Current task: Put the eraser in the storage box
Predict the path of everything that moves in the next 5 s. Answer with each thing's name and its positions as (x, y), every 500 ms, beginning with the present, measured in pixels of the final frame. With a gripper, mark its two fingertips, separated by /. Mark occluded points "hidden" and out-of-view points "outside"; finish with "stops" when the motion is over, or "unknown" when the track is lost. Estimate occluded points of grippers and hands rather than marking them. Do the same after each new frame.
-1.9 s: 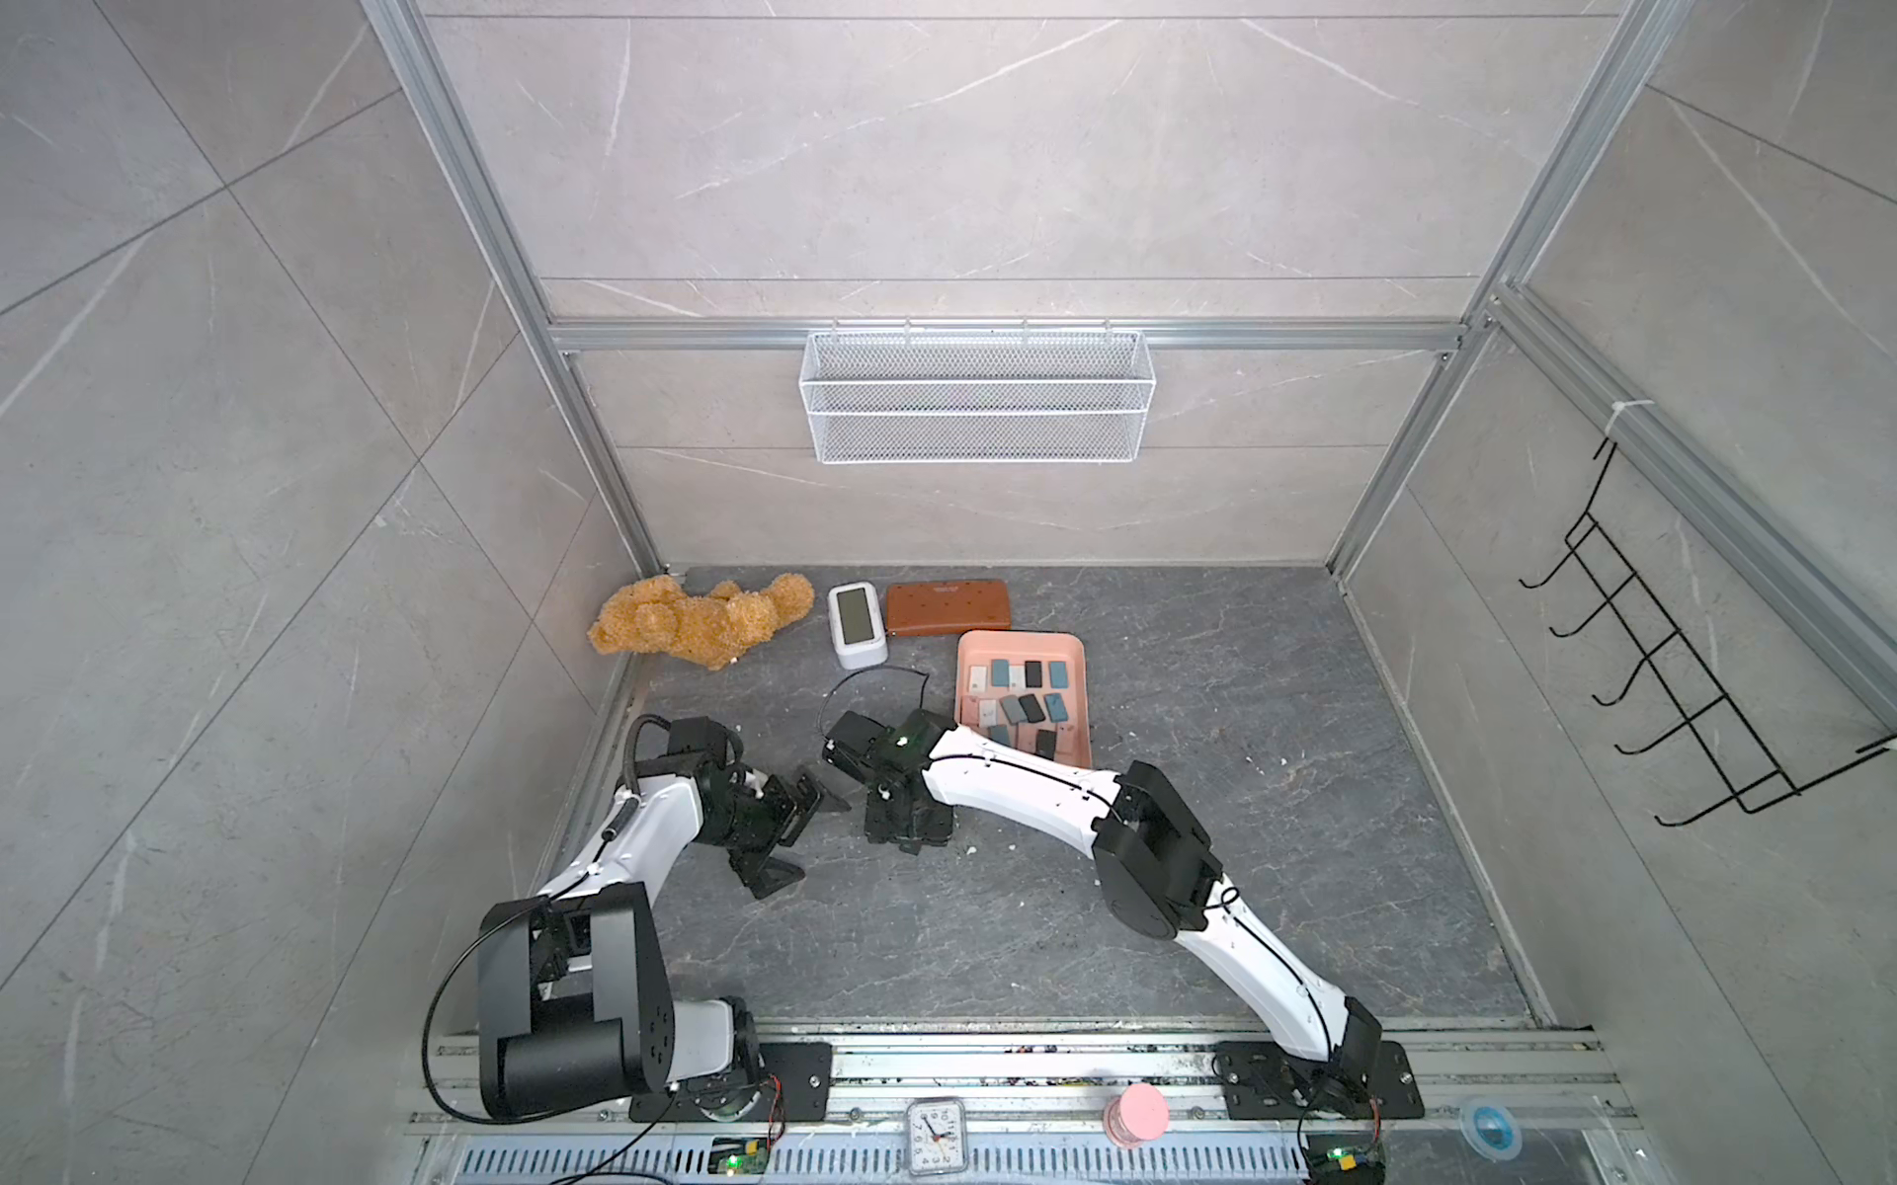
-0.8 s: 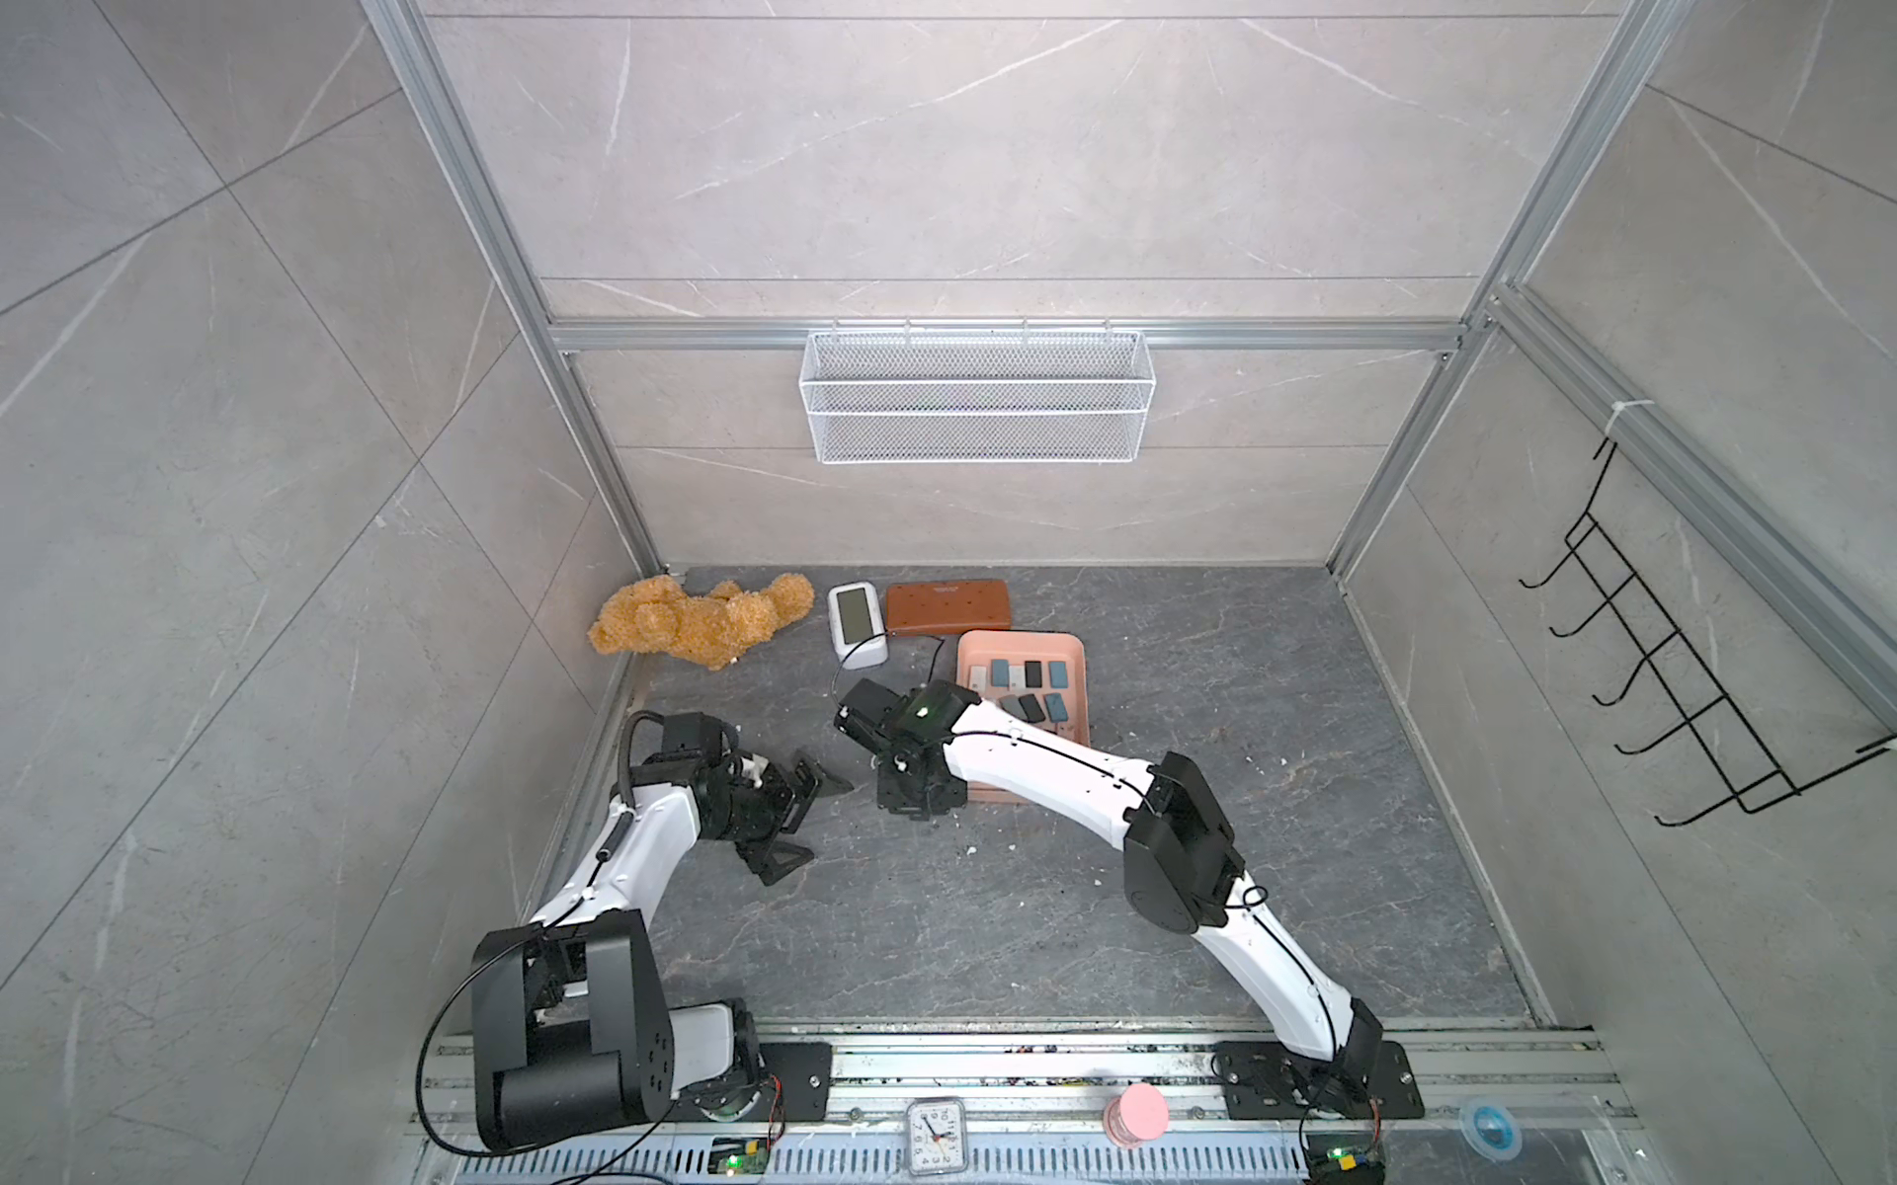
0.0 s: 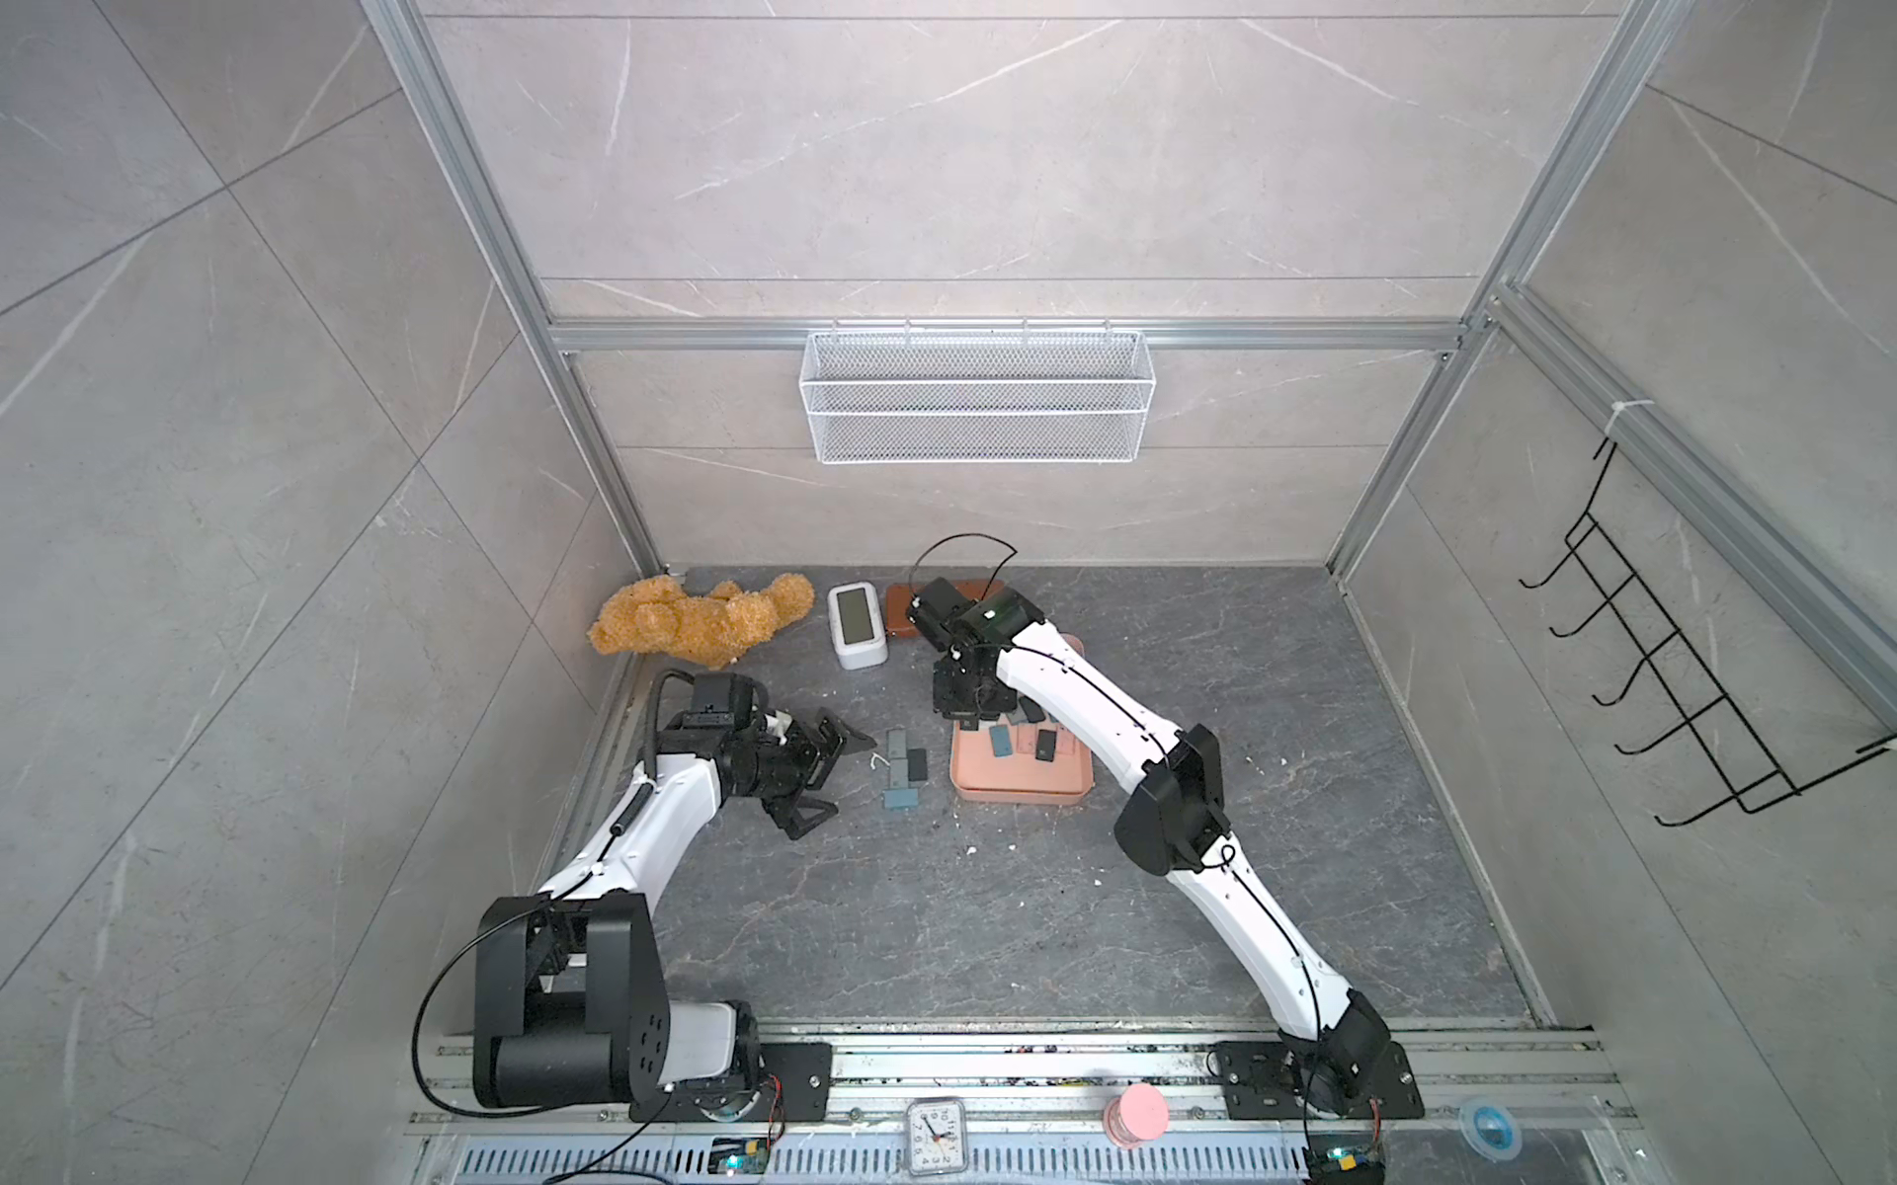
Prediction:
robot's left gripper: (838, 806)/(873, 744) (838, 807)/(873, 745) (837, 810)/(873, 748) (834, 811)/(871, 750) (824, 803)/(866, 744) (803, 791)/(855, 738) (840, 778)/(900, 739) (882, 784)/(940, 752) (913, 783)/(971, 754) (916, 804)/(977, 779) (888, 810)/(954, 787)
robot's right gripper: (963, 712)/(977, 712) (970, 739)/(984, 739) (968, 741)/(984, 741) (963, 739)/(987, 739) (959, 736)/(994, 736) (975, 709)/(1043, 711) (1033, 769)/(1106, 775) (1050, 786)/(1124, 794) stops

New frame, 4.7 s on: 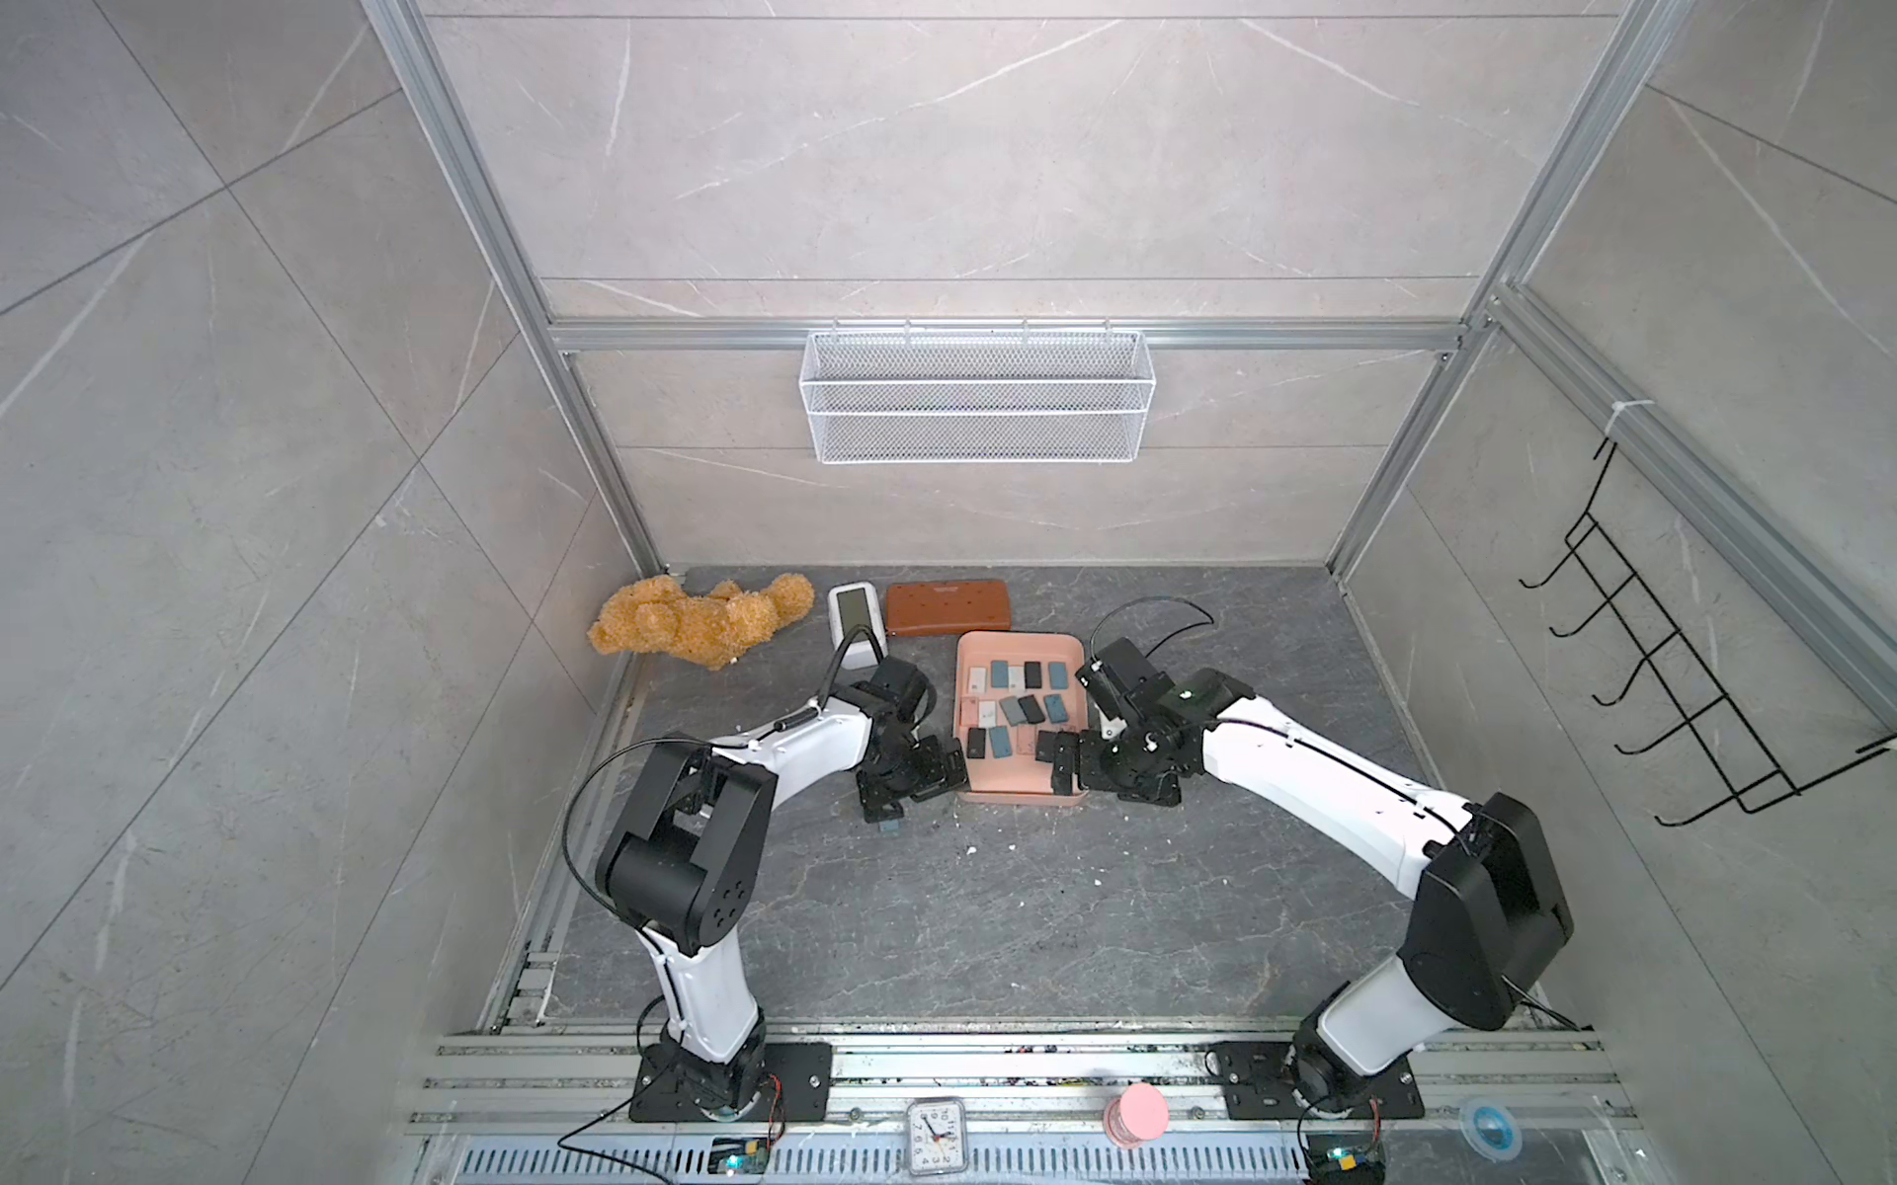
blue eraser: (889, 812) (886, 812) (883, 813) (883, 815) hidden (978, 752) (978, 764) stops
robot's left gripper: (904, 814)/(967, 790) (866, 816)/(933, 797) (853, 834)/(906, 826) (875, 825)/(891, 823) (894, 781)/(909, 780) (960, 740)/(974, 739) (973, 764)/(987, 764) (975, 774)/(988, 774) (977, 782)/(990, 782) (971, 788)/(992, 788) (966, 764)/(1007, 764)
robot's right gripper: (1054, 783)/(1129, 791) (1048, 782)/(1121, 791) (1047, 788)/(1120, 798) (1050, 792)/(1123, 801) (1047, 767)/(1119, 779) (1065, 756)/(1137, 771) (1085, 759)/(1157, 778) stops

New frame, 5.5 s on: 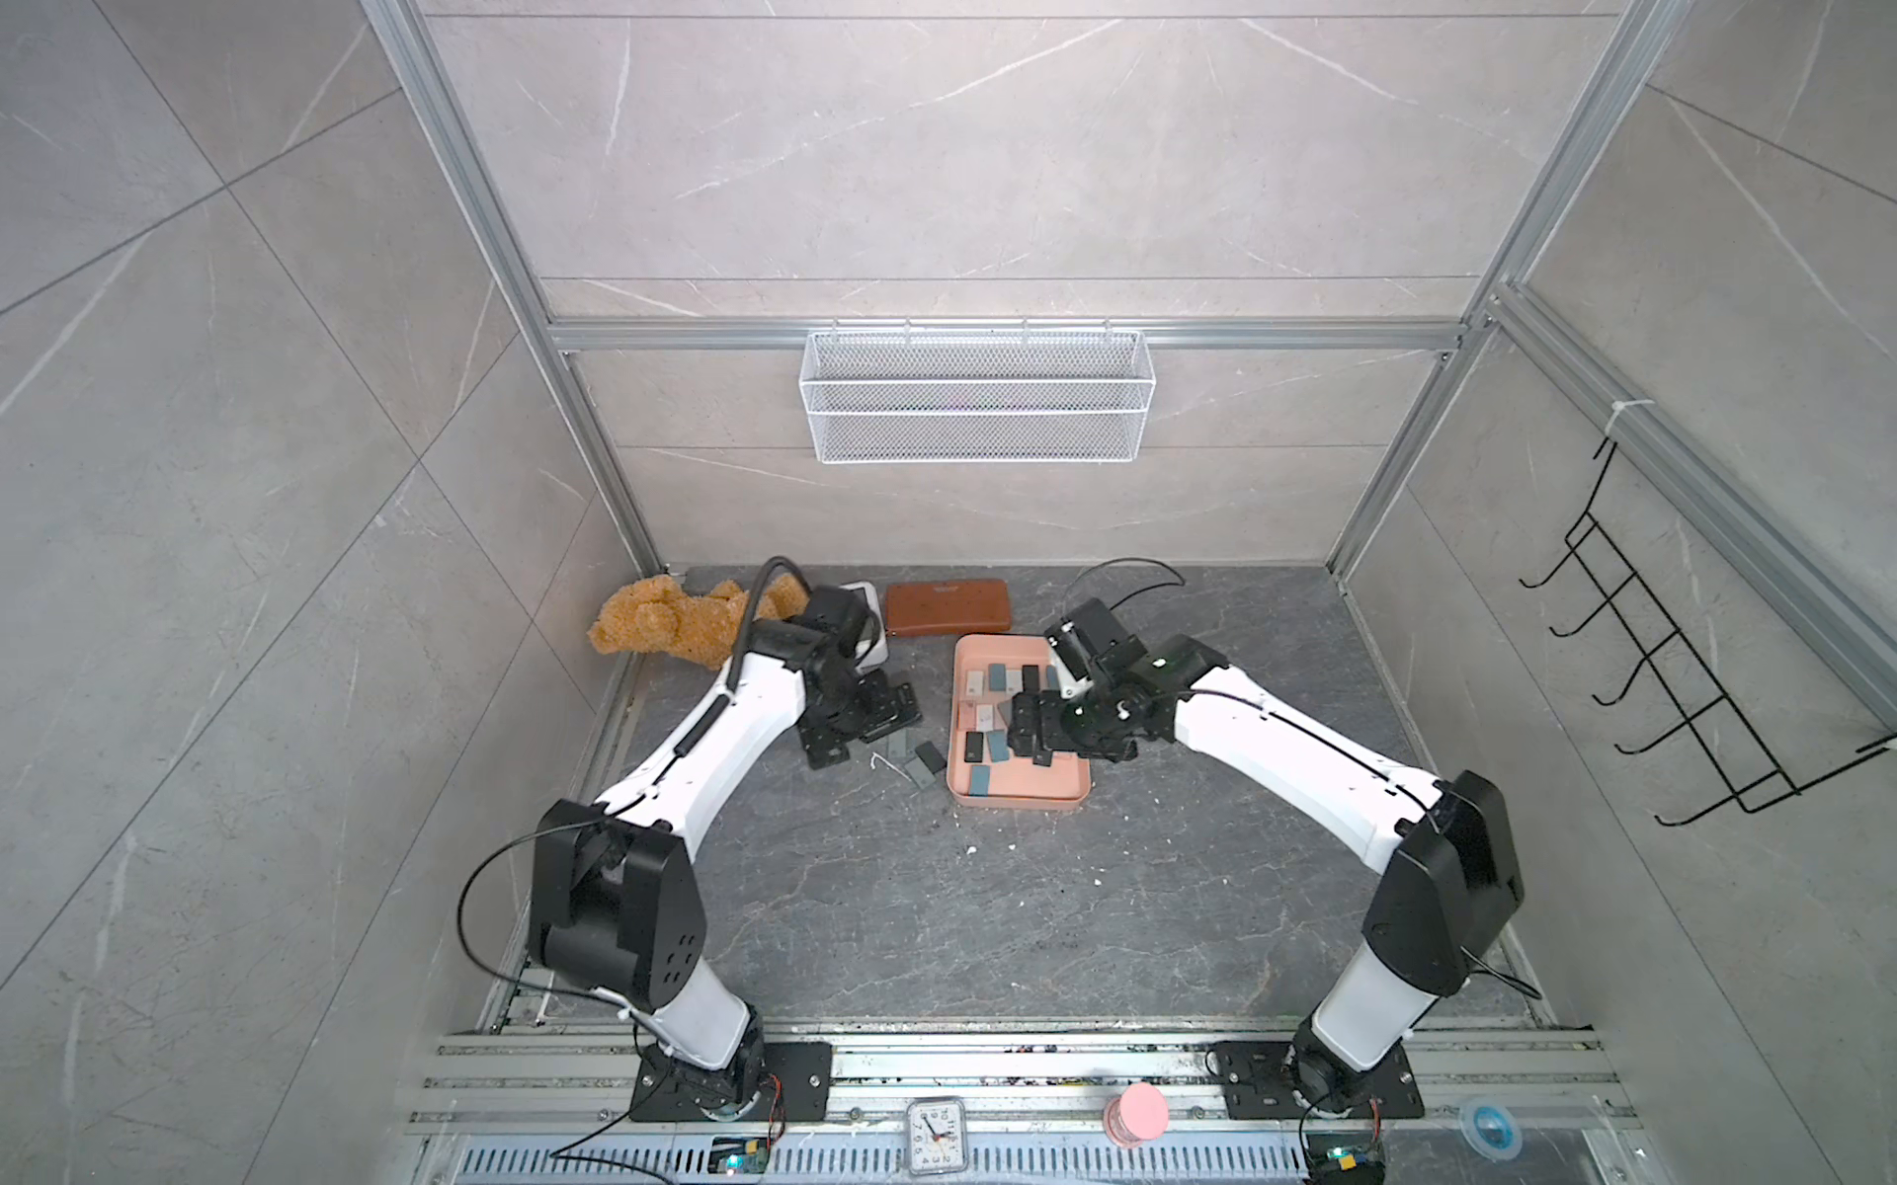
robot's left gripper: (854, 755)/(921, 724) (800, 832)/(844, 769) (775, 851)/(811, 783) (782, 840)/(821, 774) (784, 835)/(825, 771) (783, 836)/(825, 772) (783, 835)/(825, 772) (792, 820)/(834, 758) (835, 792)/(883, 738) (882, 778)/(934, 730) (882, 774)/(935, 726)
robot's right gripper: (1009, 741)/(1080, 745) (877, 773)/(949, 764) (837, 787)/(908, 776) (877, 814)/(946, 796) (888, 800)/(954, 785) (880, 790)/(930, 779) (908, 783)/(928, 778) (914, 769)/(929, 765) (984, 765)/(1000, 761) (1016, 753)/(1033, 751) (1015, 763)/(1031, 762)

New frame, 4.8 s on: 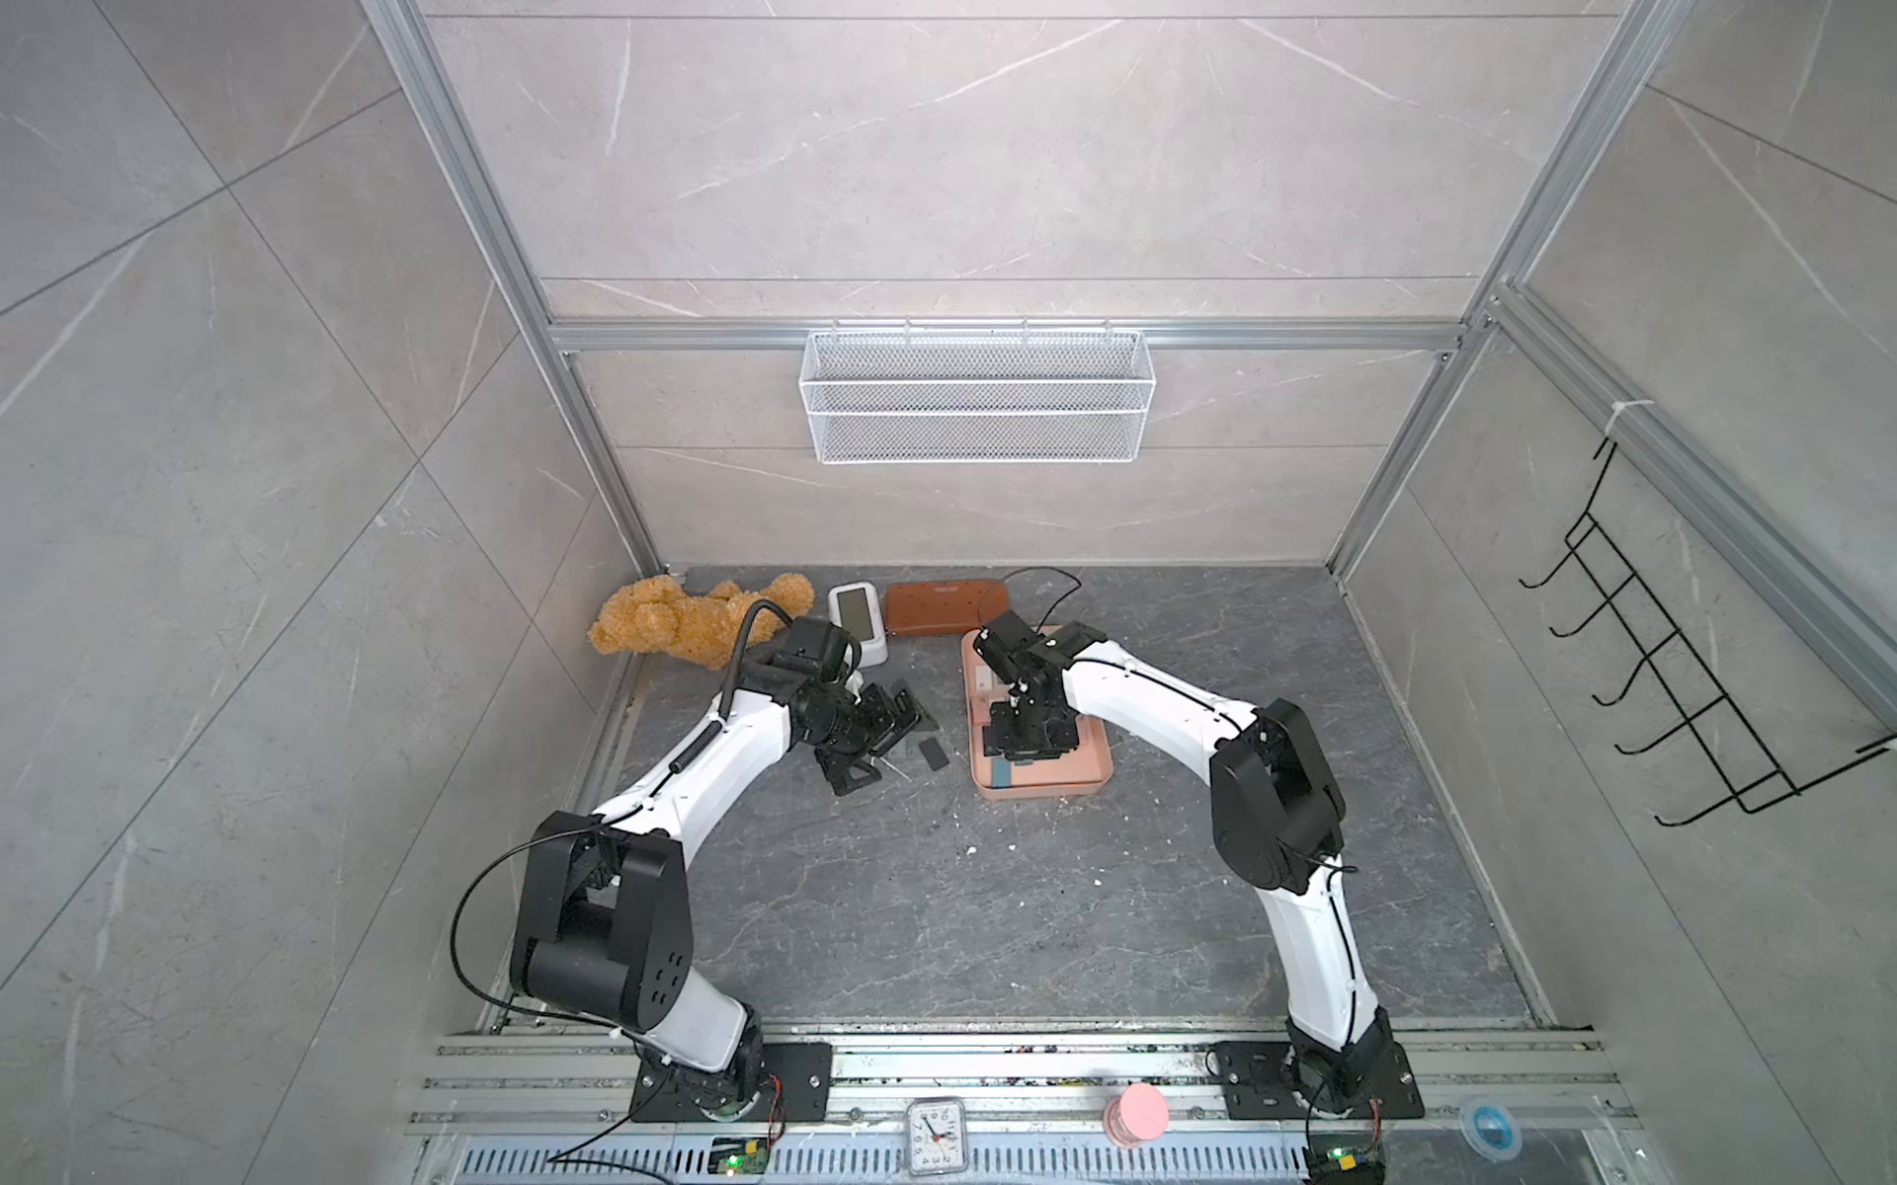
robot's left gripper: (882, 773)/(935, 726) (882, 774)/(935, 726) (880, 776)/(933, 728) (870, 754)/(928, 713) (865, 745)/(915, 726) (878, 752)/(916, 747) (890, 748)/(905, 748) (909, 734)/(923, 732) (996, 721)/(1011, 719) (1050, 745)/(1064, 743) (1054, 755)/(1067, 752)
robot's right gripper: (1013, 756)/(1030, 755) (1018, 771)/(1036, 771) (1014, 778)/(1039, 779) (1004, 769)/(1051, 770) (1000, 741)/(1071, 746) (1022, 770)/(1095, 775) (1029, 773)/(1102, 779) (1043, 755)/(1117, 764) (1099, 735)/(1172, 752) (1140, 744)/(1212, 766) (1146, 751)/(1217, 774)

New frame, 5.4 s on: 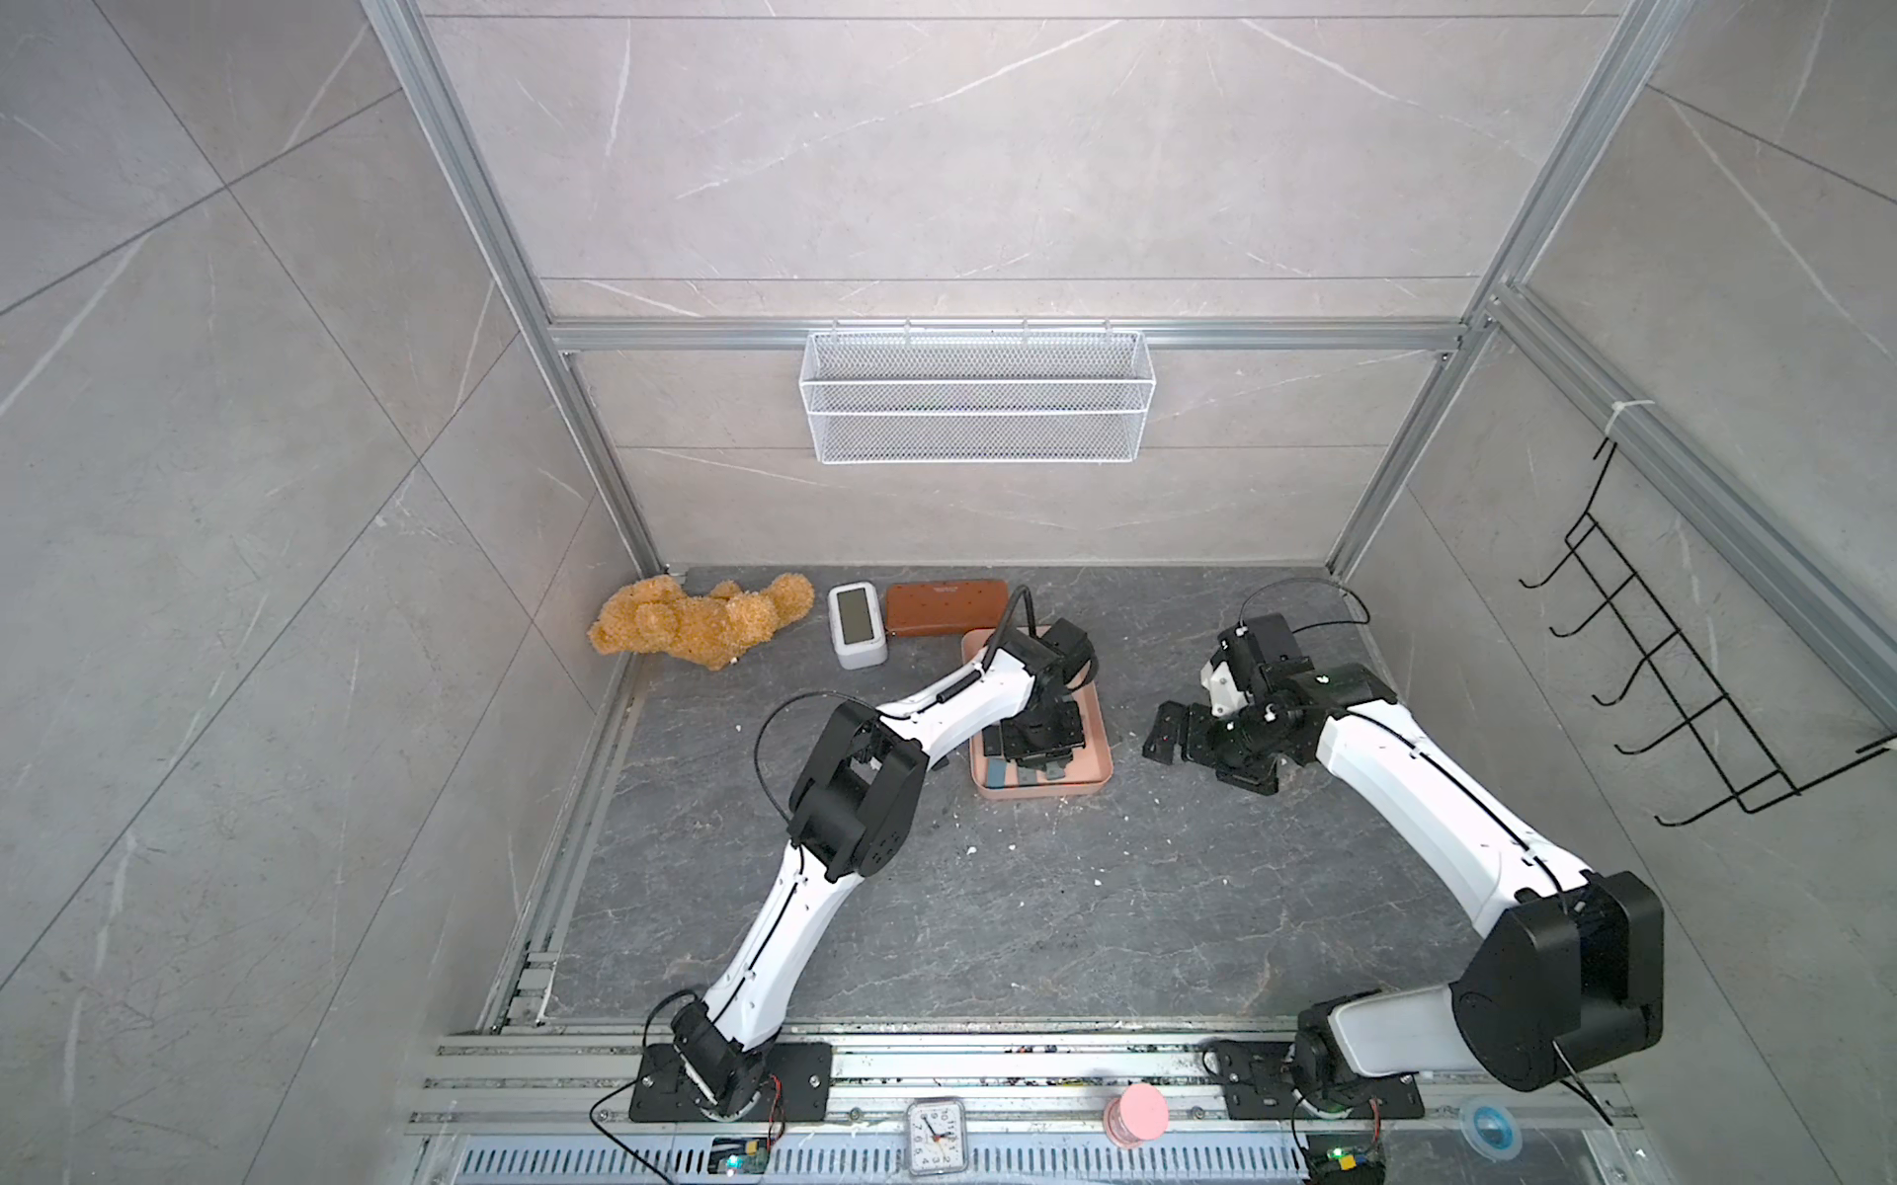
robot's left gripper: (1050, 766)/(1064, 764) (1050, 768)/(1064, 766) (1044, 771)/(1067, 767) (1041, 772)/(1071, 766) (1018, 726)/(1071, 714) (882, 732)/(950, 695) (820, 778)/(882, 732) (820, 772)/(873, 723) (798, 776)/(847, 723) stops
robot's right gripper: (1145, 752)/(1216, 775) (1146, 751)/(1215, 774) (1145, 750)/(1214, 774) (1143, 750)/(1212, 773) (1133, 716)/(1200, 738) (1035, 735)/(1106, 738) (949, 775)/(1021, 761) (895, 790)/(966, 769) (889, 797)/(959, 776) (863, 764)/(929, 745) (902, 772)/(957, 755)

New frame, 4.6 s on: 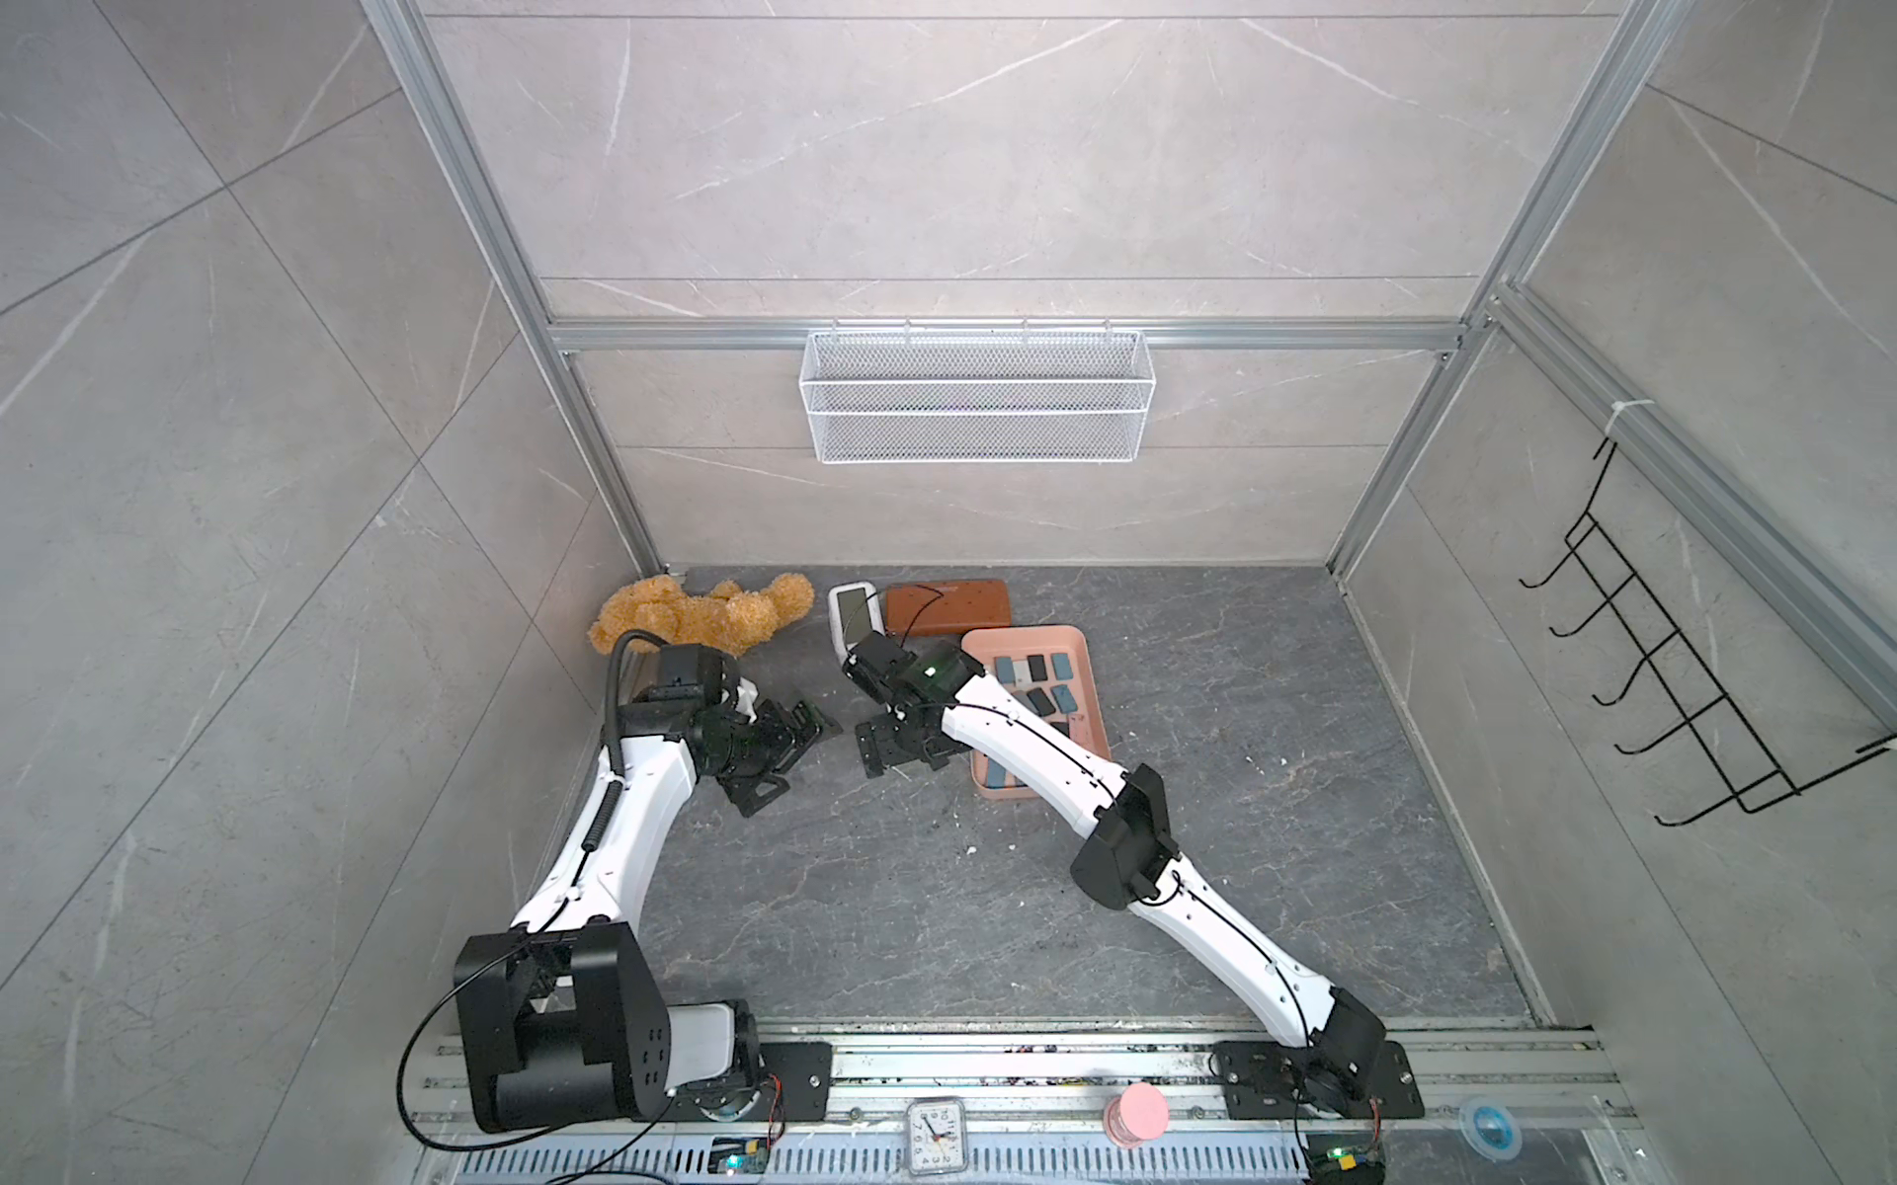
robot's left gripper: (790, 783)/(838, 729) (790, 786)/(838, 732) (790, 786)/(839, 733) (791, 787)/(839, 734) (799, 780)/(845, 726) (822, 764)/(870, 713) (869, 767)/(922, 723) (904, 763)/(960, 726) (902, 764)/(958, 727) stops
robot's right gripper: (877, 762)/(941, 745) (904, 771)/(955, 756) (919, 765)/(937, 759) (922, 762)/(936, 758) (929, 739)/(944, 736) (1009, 726)/(1024, 723) (1069, 747)/(1084, 746) (1079, 746)/(1093, 749) (1080, 763)/(1094, 766) (1075, 765)/(1102, 771) (1061, 740)/(1118, 753)

